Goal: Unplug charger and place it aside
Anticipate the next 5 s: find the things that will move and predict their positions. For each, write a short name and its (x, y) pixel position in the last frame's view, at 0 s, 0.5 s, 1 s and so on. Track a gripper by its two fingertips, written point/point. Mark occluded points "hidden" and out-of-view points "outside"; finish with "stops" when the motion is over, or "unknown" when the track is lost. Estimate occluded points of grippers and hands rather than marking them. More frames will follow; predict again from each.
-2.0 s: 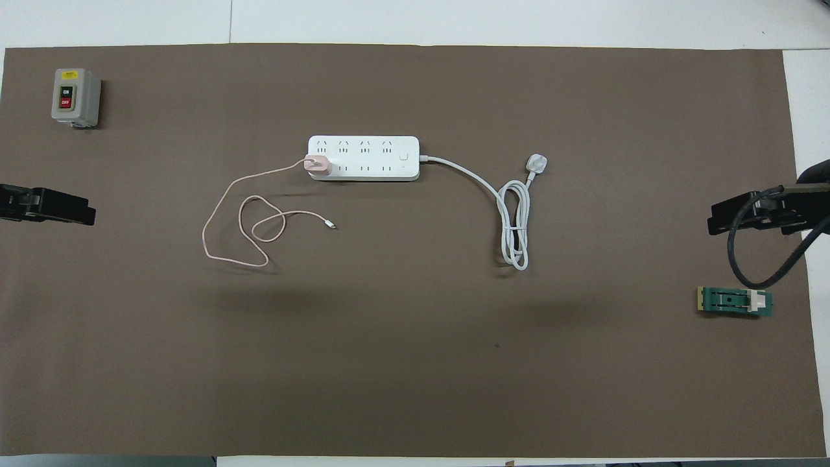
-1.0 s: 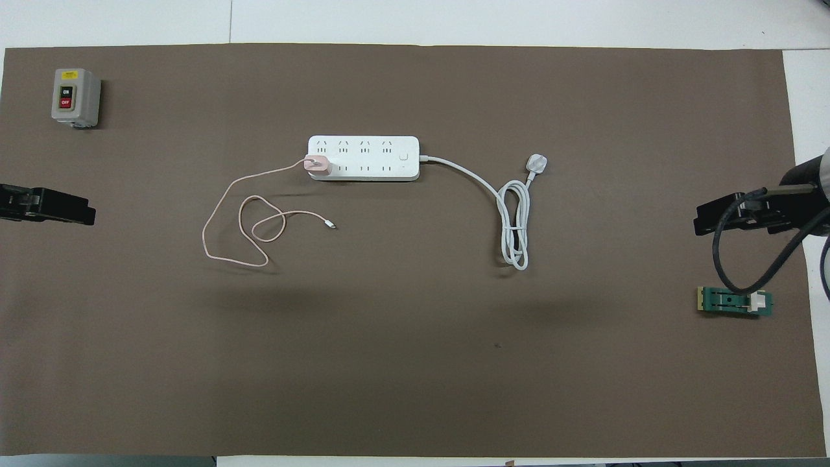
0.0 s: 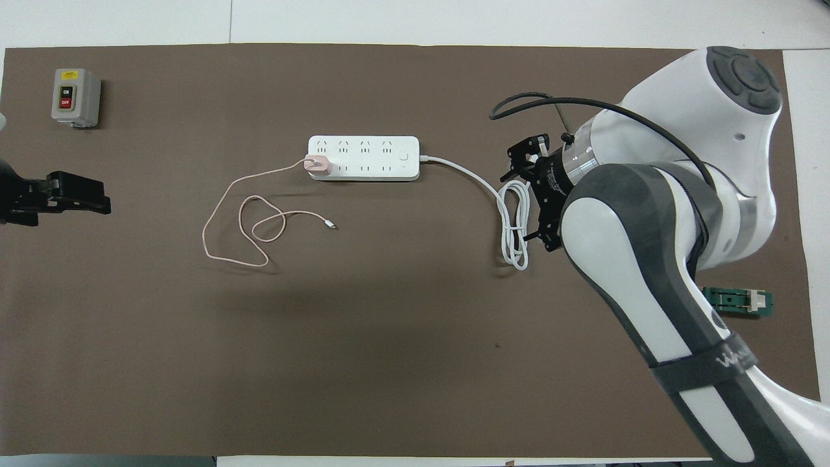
robot's left gripper: (101, 206)/(32, 217) (145, 183)/(92, 230) (237, 171)/(213, 228) (278, 147)/(270, 199) (296, 141)/(294, 189) (310, 134)/(308, 181) (316, 142)/(313, 187) (314, 141)/(311, 187) (314, 142)/(311, 185) (318, 158)/(317, 173) (318, 158)/(317, 173)
robot's right gripper: (529, 235)/(507, 182) (455, 204)/(456, 157) (419, 189)/(419, 144) (413, 179)/(407, 134) (404, 184)/(399, 139) (410, 182)/(404, 138) (411, 183)/(405, 139) (412, 182)/(406, 138) stops

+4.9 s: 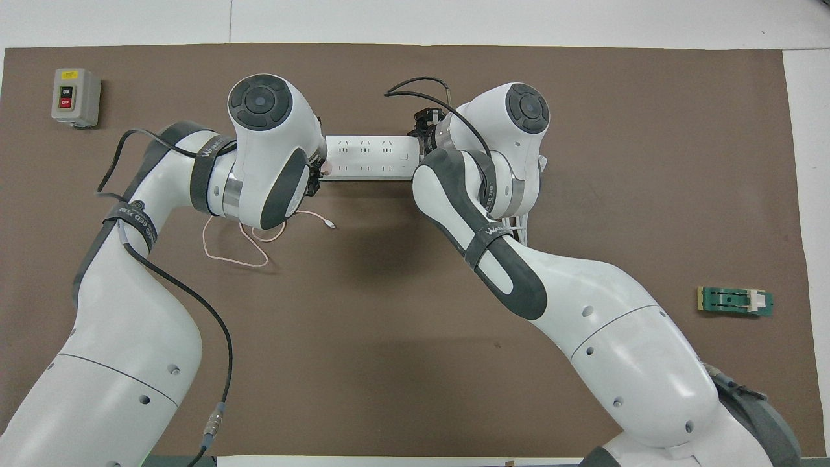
pink charger with cable: (316, 165) (316, 165) (313, 165) (295, 166) (254, 183) (184, 202) (169, 219) (170, 254) (178, 283) (180, 291) (175, 289)
robot's left gripper: (318, 158)/(317, 173) (318, 158)/(317, 173) (309, 158)/(307, 173) (298, 155)/(293, 171) (262, 178)/(247, 190) (193, 195)/(175, 202) (172, 211)/(155, 214) (182, 257)/(167, 259) (187, 280)/(173, 282) (195, 285)/(180, 287) (188, 274)/(146, 278)
robot's right gripper: (415, 178)/(411, 137) (415, 178)/(411, 137) (415, 178)/(411, 137) (414, 177)/(410, 134) (414, 172)/(410, 127) (465, 165)/(461, 115) (598, 164)/(557, 126) (704, 169)/(639, 157) (747, 177)/(677, 178) (742, 205)/(673, 207) (739, 198)/(671, 202)

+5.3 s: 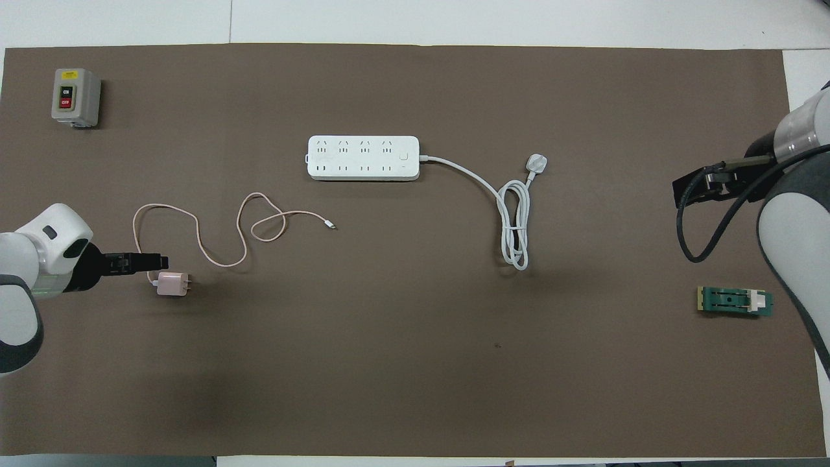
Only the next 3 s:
robot's left gripper: (161, 261)/(118, 265) (106, 233)/(54, 241) (59, 226)/outside (87, 217)/(18, 224) (88, 215)/(19, 221) (97, 214)/(29, 215) (100, 217)/(33, 217)
robot's right gripper: (748, 194)/(681, 200) (765, 191)/(698, 197) (765, 196)/(698, 201) (779, 194)/(713, 200) (796, 189)/(729, 196) (798, 185)/(731, 193) (810, 187)/(741, 195)

